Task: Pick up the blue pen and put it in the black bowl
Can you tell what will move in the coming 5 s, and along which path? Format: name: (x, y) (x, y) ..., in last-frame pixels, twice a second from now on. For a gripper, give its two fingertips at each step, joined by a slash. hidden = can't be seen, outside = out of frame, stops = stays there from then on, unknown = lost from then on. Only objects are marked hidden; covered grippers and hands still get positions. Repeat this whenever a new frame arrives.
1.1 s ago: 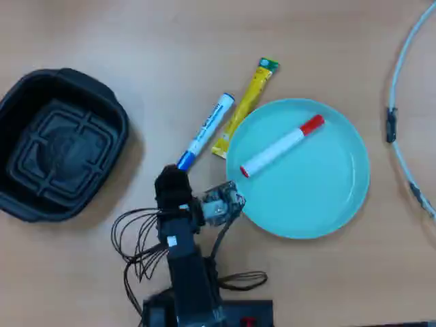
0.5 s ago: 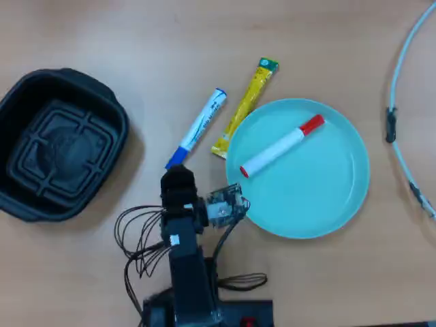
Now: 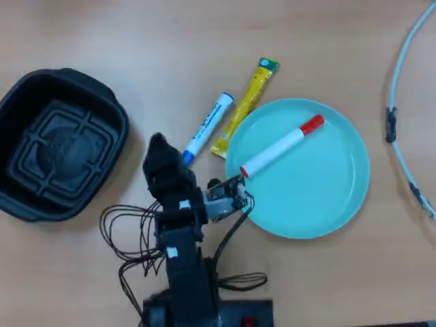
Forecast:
blue and white marker pen: (204, 134) (201, 132) (199, 131) (196, 129) (202, 133) (198, 130) (204, 129) (199, 125) (180, 118) (138, 128) (78, 147)
gripper: (156, 130)/(169, 150) (150, 131)/(170, 145) (180, 124)/(198, 137) (177, 130)/(194, 142) (175, 136)/(192, 147) (181, 138)/(192, 146) (187, 146)/(190, 148) (182, 143)/(184, 146) (169, 113)/(170, 116) (113, 131)/(115, 134) (49, 156)/(52, 158)

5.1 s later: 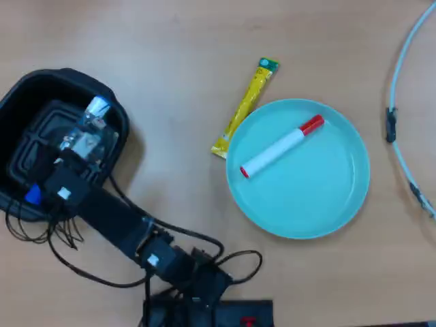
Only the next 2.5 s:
blue and white marker pen: (66, 151) (42, 159) (41, 154) (48, 143) (46, 143) (43, 142)
gripper: (39, 159)/(43, 161) (16, 169)/(19, 171) (16, 163)/(19, 164) outside/(21, 160) (21, 135)/(45, 152) (95, 100)/(114, 126)

